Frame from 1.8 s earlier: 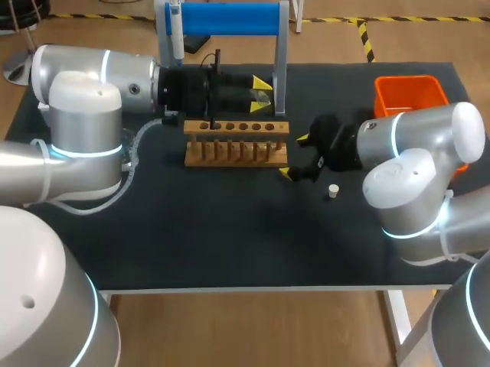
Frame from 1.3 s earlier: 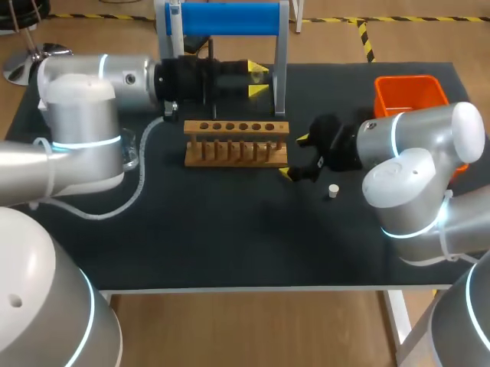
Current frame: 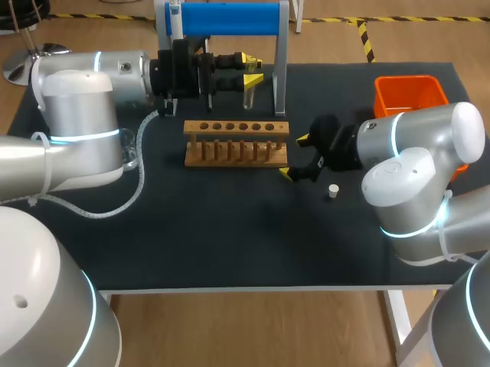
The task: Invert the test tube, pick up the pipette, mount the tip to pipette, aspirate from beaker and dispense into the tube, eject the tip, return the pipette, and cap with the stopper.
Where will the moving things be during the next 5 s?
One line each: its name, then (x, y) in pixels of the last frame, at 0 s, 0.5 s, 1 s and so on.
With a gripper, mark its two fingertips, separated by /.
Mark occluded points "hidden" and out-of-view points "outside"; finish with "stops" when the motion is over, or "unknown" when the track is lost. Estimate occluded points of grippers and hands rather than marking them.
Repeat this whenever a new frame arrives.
clear glass test tube: (250, 84) (250, 84) (252, 84) (254, 80) (254, 80) (253, 80) (251, 86) (249, 91) (247, 93) (245, 95) (244, 97)
robot's left gripper: (263, 64)/(263, 73) (263, 64)/(263, 73) (265, 63)/(266, 70) (268, 58)/(269, 64) (268, 58)/(270, 64) (266, 56)/(268, 62) (262, 63)/(264, 69) (258, 68)/(260, 75) (256, 72)/(258, 79) (254, 76)/(256, 82) (255, 80)/(257, 87)

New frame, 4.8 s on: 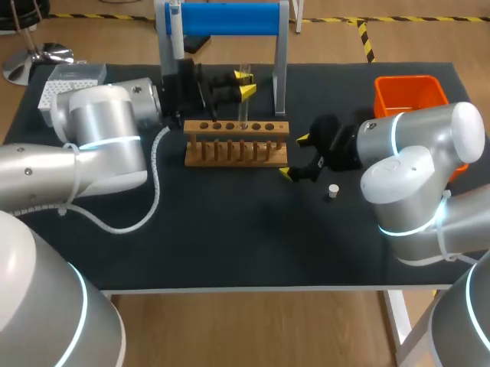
clear glass test tube: (244, 96) (245, 97) (245, 98) (245, 99) (244, 102) (244, 105) (244, 108) (244, 111) (244, 114) stops
robot's left gripper: (253, 78)/(256, 85) (256, 80)/(258, 86) (255, 78)/(257, 84) (256, 82)/(258, 88) (254, 84)/(257, 90) (254, 86)/(256, 92) (253, 90)/(256, 96) (253, 93)/(255, 99) (253, 97)/(255, 102) (251, 98)/(255, 107) (249, 75)/(259, 99)

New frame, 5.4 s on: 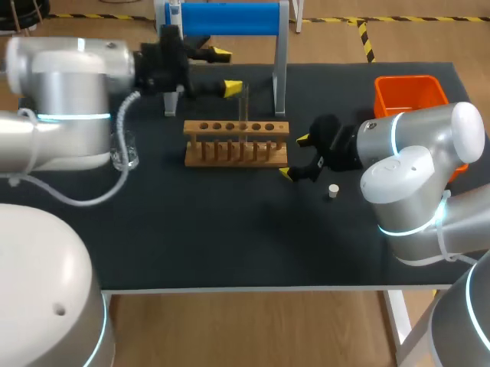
robot's left gripper: (233, 57)/(242, 82) (177, 57)/(191, 79) (166, 60)/(181, 83) (165, 60)/(180, 82) (103, 62)/(127, 79) (72, 71)/(104, 84) (73, 72)/(105, 85) (48, 87)/(85, 94) (51, 91)/(87, 92) (52, 88)/(88, 89) (61, 81)/(86, 82)

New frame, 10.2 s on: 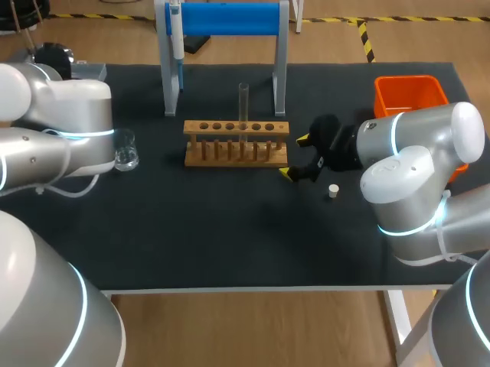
translucent blue pipette tip: hidden hidden hidden hidden hidden hidden hidden hidden (94, 49) (109, 53) (141, 63)
robot's left gripper: (70, 83)/(76, 83) (70, 83)/(76, 84) (72, 84)/(75, 85) (72, 83)/(74, 83) (68, 75)/(70, 76) (63, 62)/(65, 62) (67, 38)/(70, 38) (99, 34)/(101, 35) (81, 37)/(83, 38) (105, 36)/(106, 38) (142, 49)/(143, 51)

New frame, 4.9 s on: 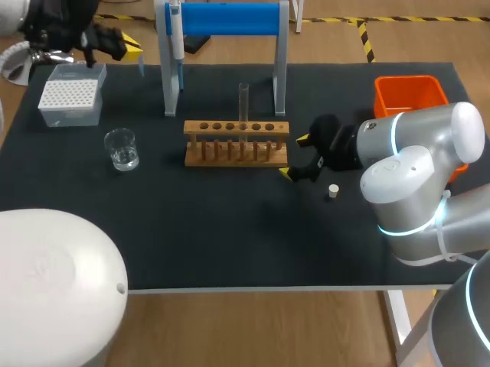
translucent blue pipette tip: (141, 63) (144, 63) (169, 67) (193, 73) (219, 85) (237, 93) (241, 93) stops
robot's left gripper: (138, 49)/(139, 51) (144, 48)/(144, 51) (153, 53)/(154, 55) (200, 55)/(201, 58) (227, 67)/(228, 69) (239, 77)/(240, 79) stops
robot's right gripper: (280, 171)/(295, 145) (280, 171)/(295, 145) (280, 171)/(295, 145) (280, 171)/(295, 145) (280, 171)/(295, 145) (280, 171)/(295, 145) (280, 171)/(295, 145) (281, 170)/(296, 144) (308, 171)/(325, 146) (328, 169)/(340, 143) (327, 157)/(334, 124)

